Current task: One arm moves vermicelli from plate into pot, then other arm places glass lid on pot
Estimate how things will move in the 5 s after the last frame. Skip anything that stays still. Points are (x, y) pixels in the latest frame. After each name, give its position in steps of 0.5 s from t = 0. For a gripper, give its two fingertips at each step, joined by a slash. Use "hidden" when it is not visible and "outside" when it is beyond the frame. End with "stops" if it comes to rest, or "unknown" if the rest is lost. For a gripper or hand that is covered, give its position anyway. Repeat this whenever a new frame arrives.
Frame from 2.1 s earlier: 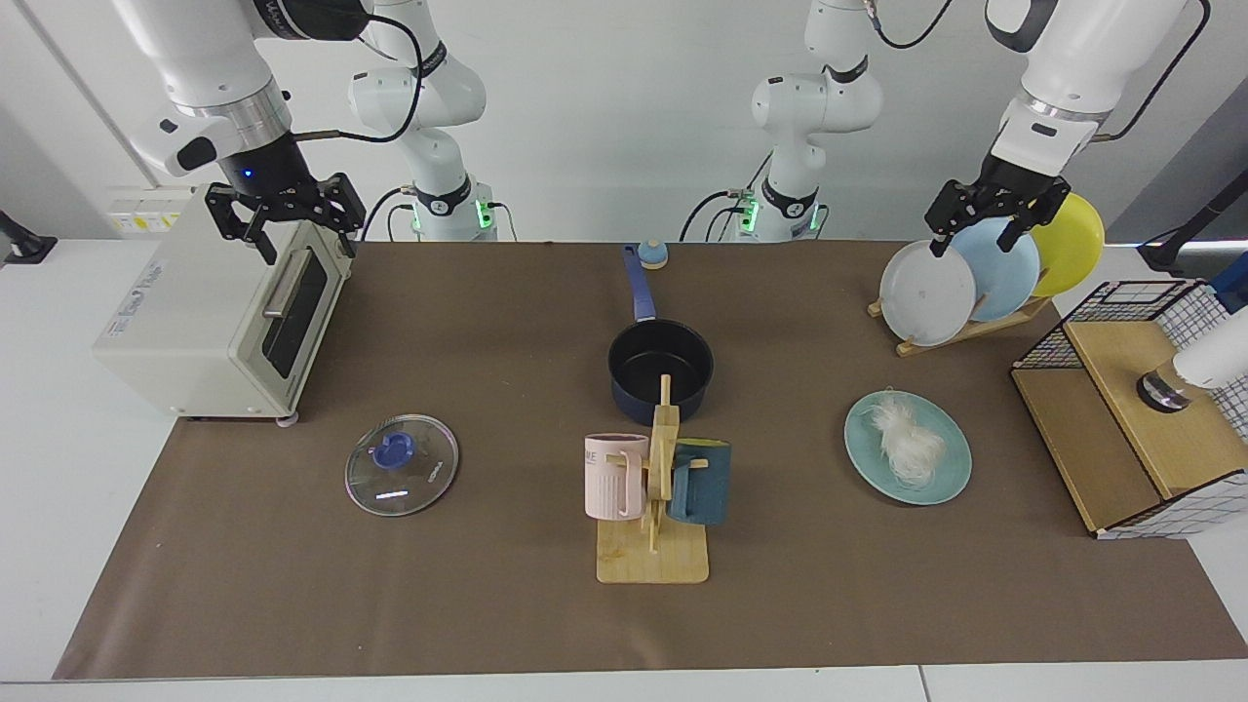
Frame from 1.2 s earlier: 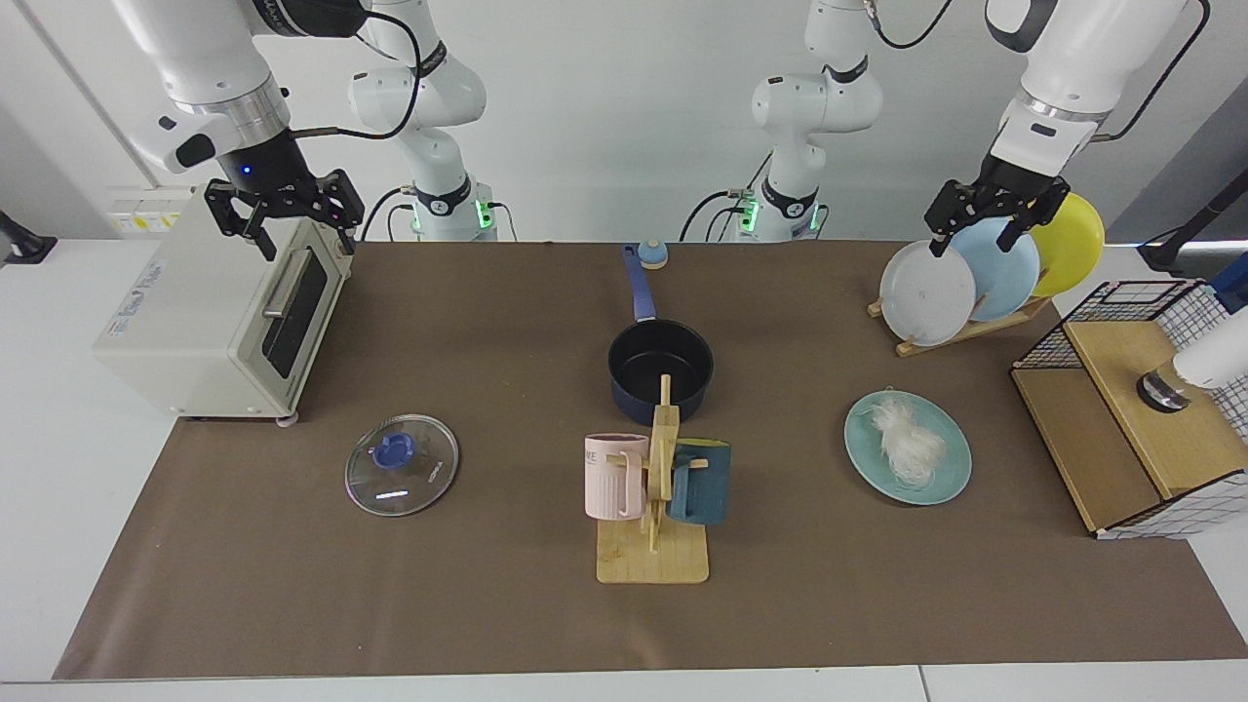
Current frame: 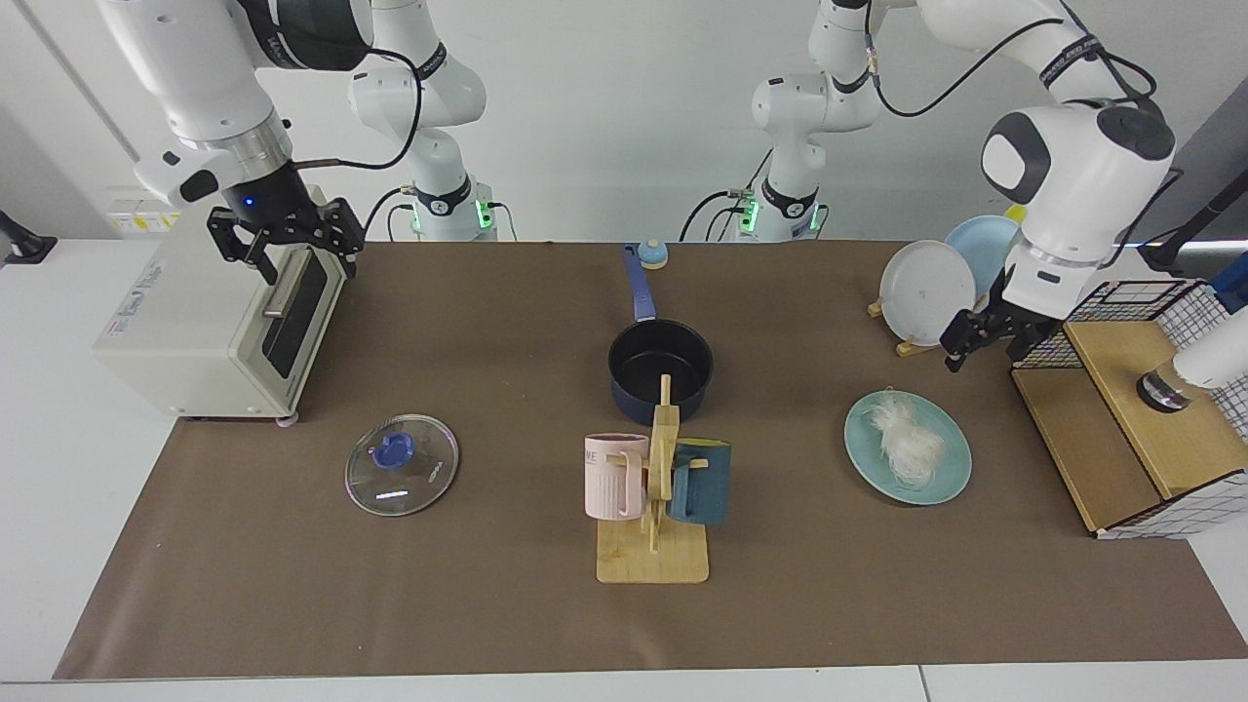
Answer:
white vermicelli bundle: (907, 441) (907, 441) (907, 441) (907, 441) (903, 436) (896, 427) (844, 371) (730, 343) (683, 344) (665, 361) (658, 372)
glass lid with blue knob: (402, 464) (402, 464) (402, 464) (402, 464) (402, 464) (402, 464) (407, 462) (401, 461) (393, 435) (388, 383) (402, 351)
robot's left gripper: (952, 369)/(1009, 359) (914, 436)/(964, 423) (904, 448)/(950, 433) (894, 455)/(937, 438) (897, 457)/(923, 446) (893, 442)/(911, 436) (849, 375)/(870, 371) (711, 337)/(733, 336) (674, 335)/(695, 335) (655, 356)/(675, 356) (649, 368)/(668, 367)
robot's right gripper: (279, 283)/(352, 277) (301, 356)/(371, 352) (327, 413)/(392, 411) (347, 451)/(408, 449) (361, 469)/(420, 468) (374, 464)/(430, 465) (388, 465)/(422, 465) (390, 464)/(417, 464) (381, 438)/(409, 438) (370, 384)/(399, 383) (393, 352)/(419, 351)

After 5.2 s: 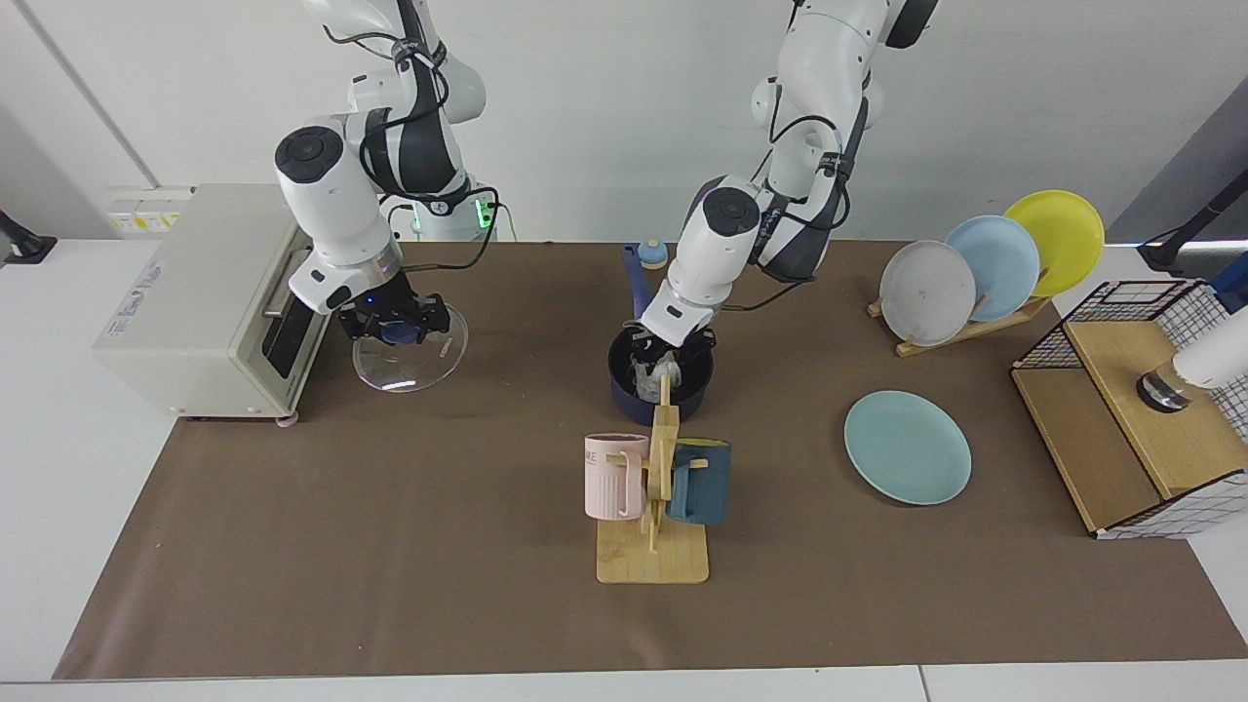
glass lid with blue knob: (409, 345) (454, 338) (522, 325) (595, 324) (643, 347) (661, 365) stops
robot's left gripper: (648, 373)/(667, 373) (657, 380)/(703, 375) (733, 349)/(788, 339) (861, 293)/(921, 286) (909, 289)/(970, 284) (897, 280)/(959, 279) stops
robot's right gripper: (399, 349)/(426, 347) (442, 341)/(468, 341) (511, 323)/(535, 326) (587, 318)/(611, 323) (635, 350)/(658, 358) (650, 363)/(673, 371) (653, 361)/(676, 369) (652, 361)/(675, 369) (652, 359)/(674, 369) (647, 357)/(669, 367) (638, 351)/(676, 368)

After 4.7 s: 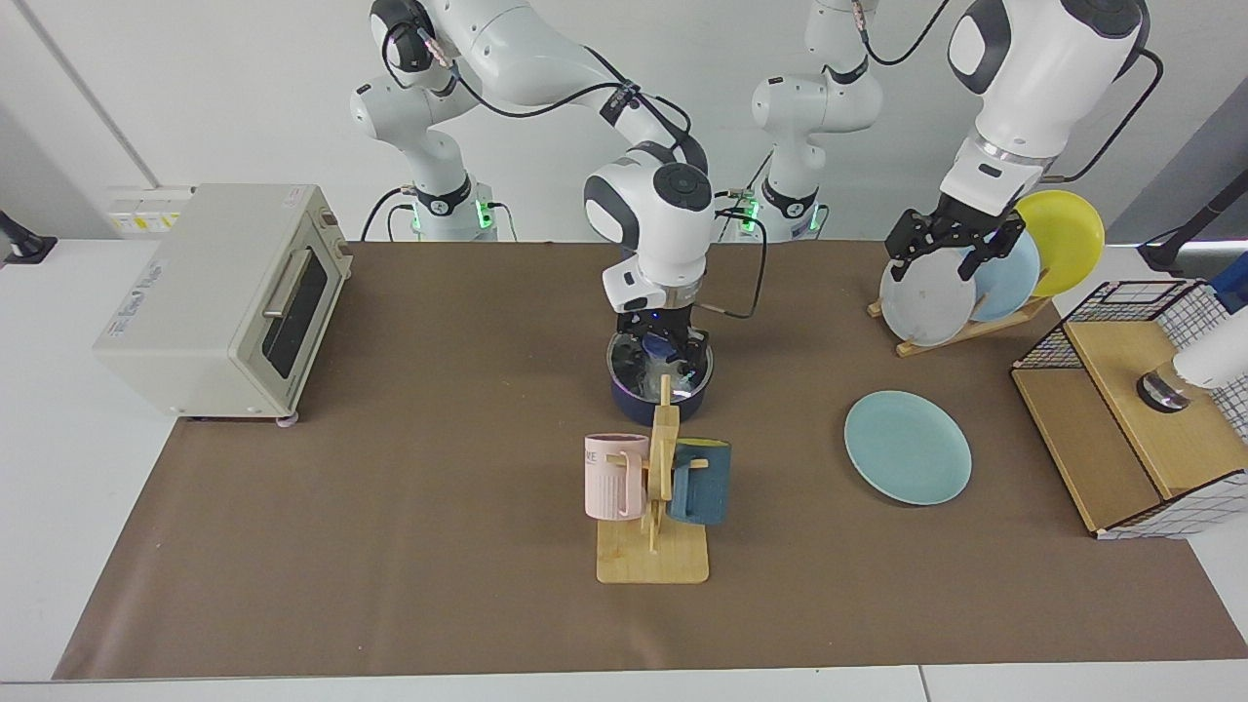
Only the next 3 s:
robot's right gripper: (647, 357)/(670, 367) (628, 342)/(675, 365) (600, 324)/(654, 344) (452, 347)/(515, 356) (336, 344)/(407, 341) (282, 284)/(357, 279) (268, 246)/(344, 241)

